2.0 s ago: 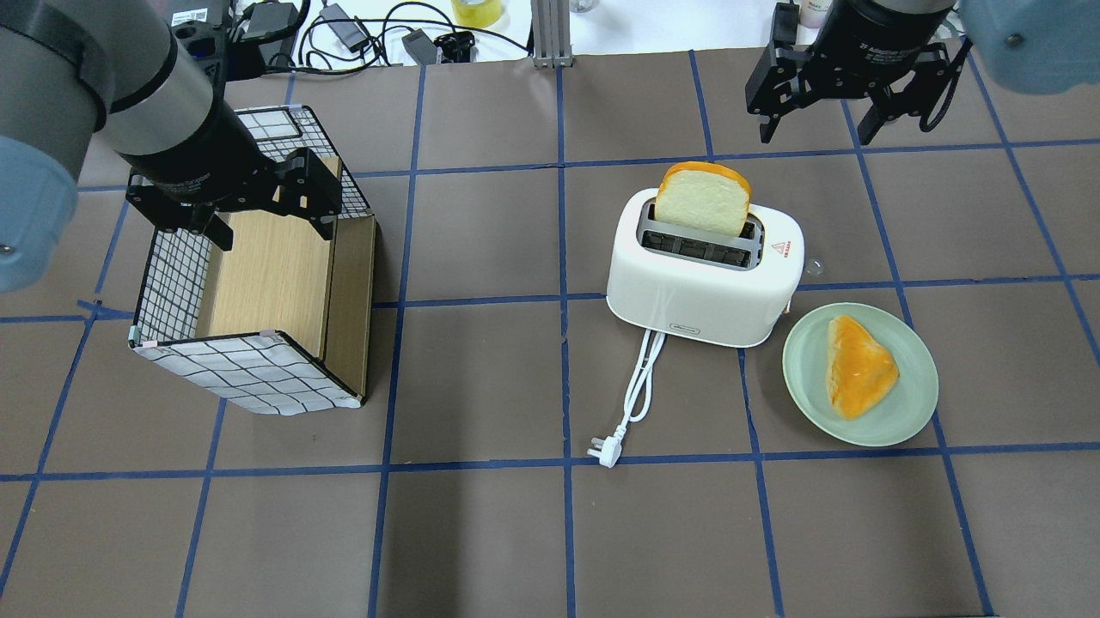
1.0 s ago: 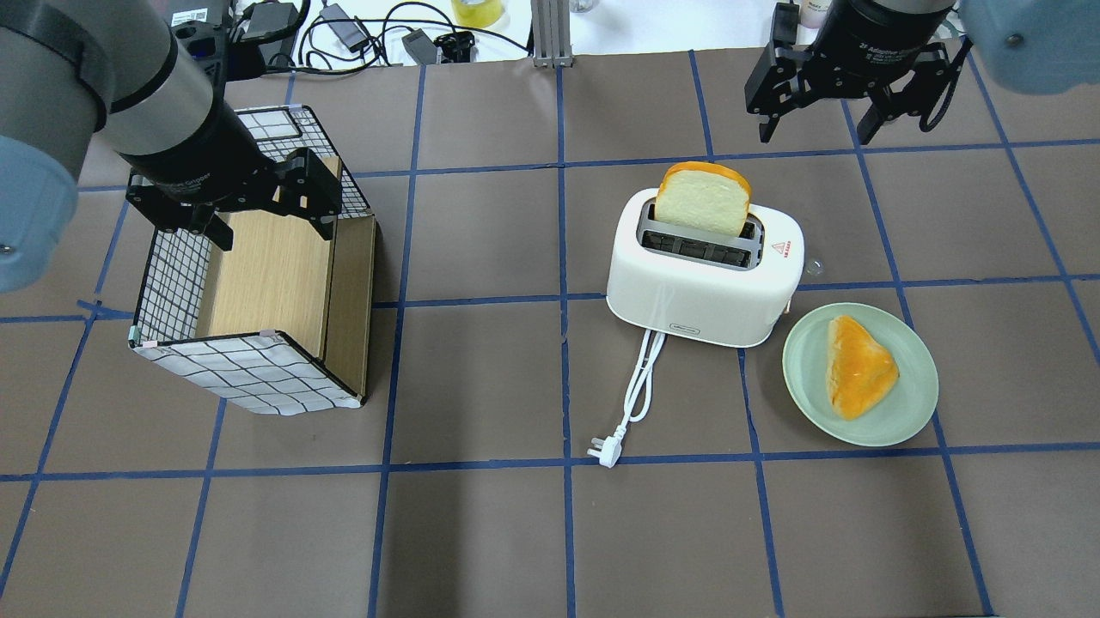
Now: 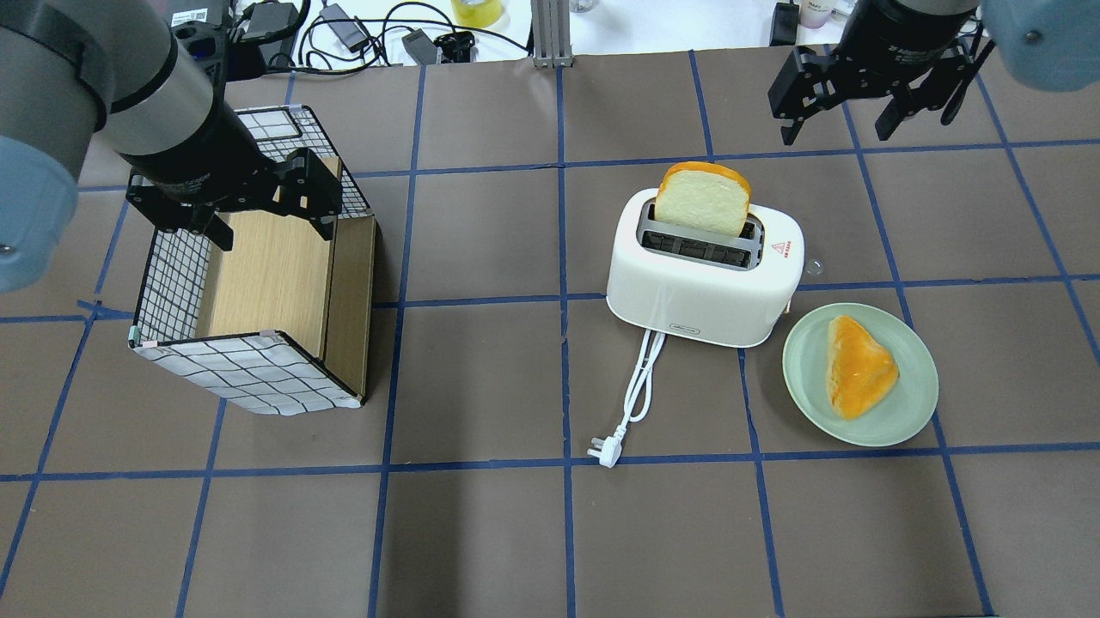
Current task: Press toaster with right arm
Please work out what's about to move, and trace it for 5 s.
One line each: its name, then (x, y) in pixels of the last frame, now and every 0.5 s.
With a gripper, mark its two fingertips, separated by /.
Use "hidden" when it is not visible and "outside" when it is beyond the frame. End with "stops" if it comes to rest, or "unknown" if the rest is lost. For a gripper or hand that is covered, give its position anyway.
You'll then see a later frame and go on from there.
robot's right gripper: (793, 135)/(878, 133) (861, 167)/(925, 166) (846, 206)/(856, 207) (845, 231)/(845, 231) (841, 243)/(841, 243) (830, 243)/(830, 243) (840, 257)/(840, 257) (826, 267)/(826, 268) (820, 261)/(820, 262) stops

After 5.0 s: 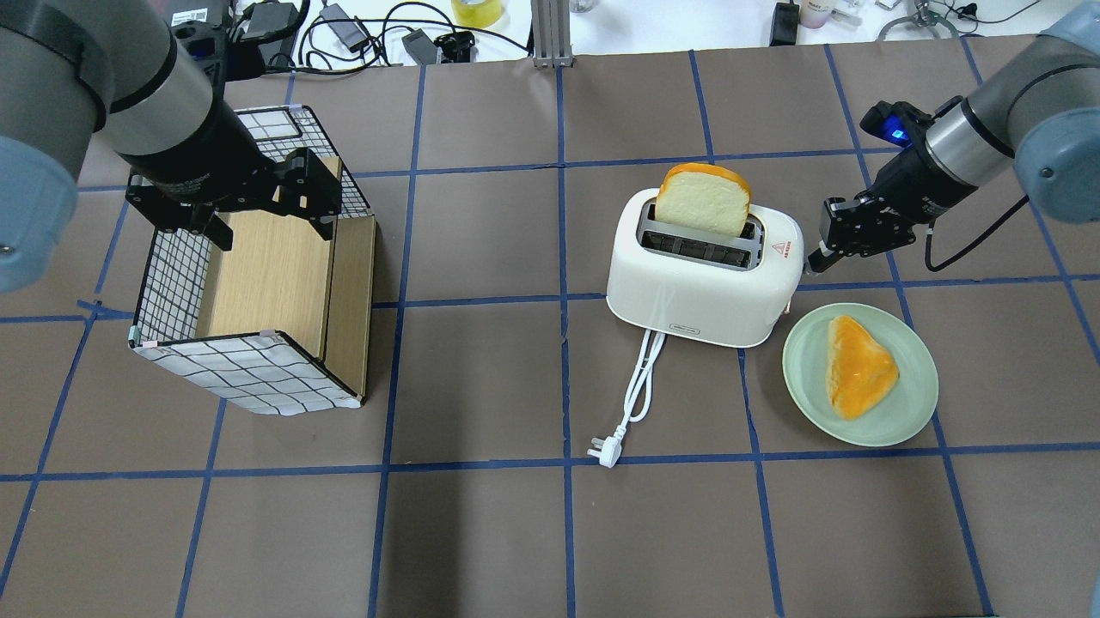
white bread slice: (703, 206) (704, 215) (706, 221) (705, 227) (703, 233) (701, 238) (700, 223) (700, 208) stops
robot's right gripper: (818, 259)/(818, 259) (814, 268)/(814, 268) (813, 272)/(814, 272) (814, 275)/(814, 276) (809, 284)/(810, 284) (808, 287)/(808, 287) (819, 279)/(819, 279) (853, 242)/(853, 242) (873, 201)/(874, 201) (841, 174)/(841, 174) (791, 177)/(791, 177)

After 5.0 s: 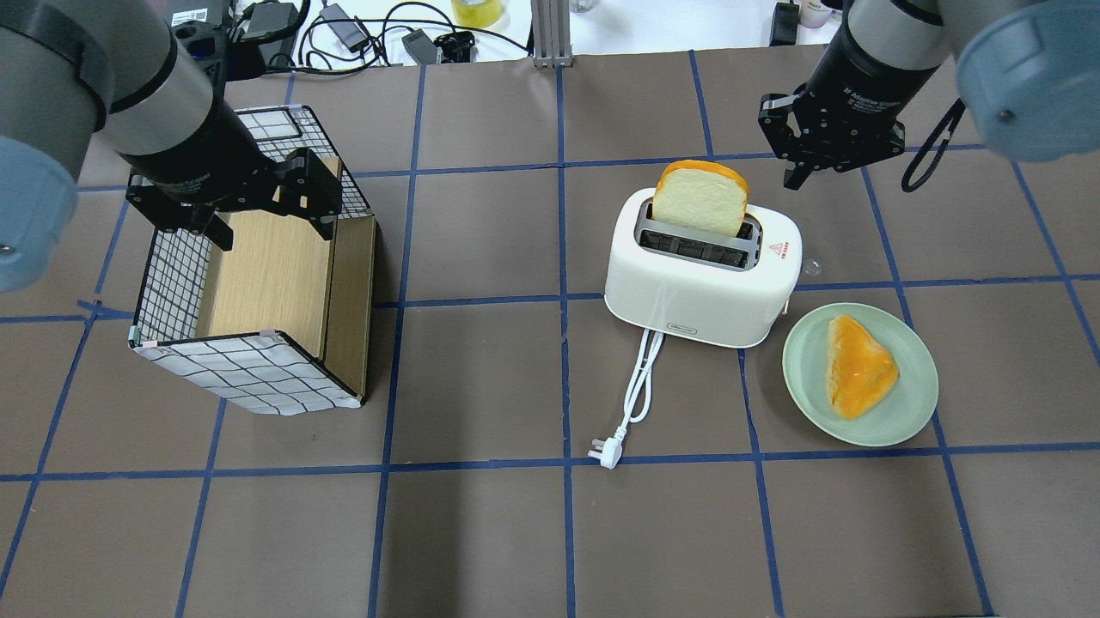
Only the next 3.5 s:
robot's right gripper: (793, 177)/(793, 177) (778, 156)/(816, 162) (780, 129)/(871, 134) (805, 129)/(901, 126) (819, 141)/(914, 131) (815, 143)/(909, 134) (782, 144)/(872, 143) (779, 145)/(868, 145)

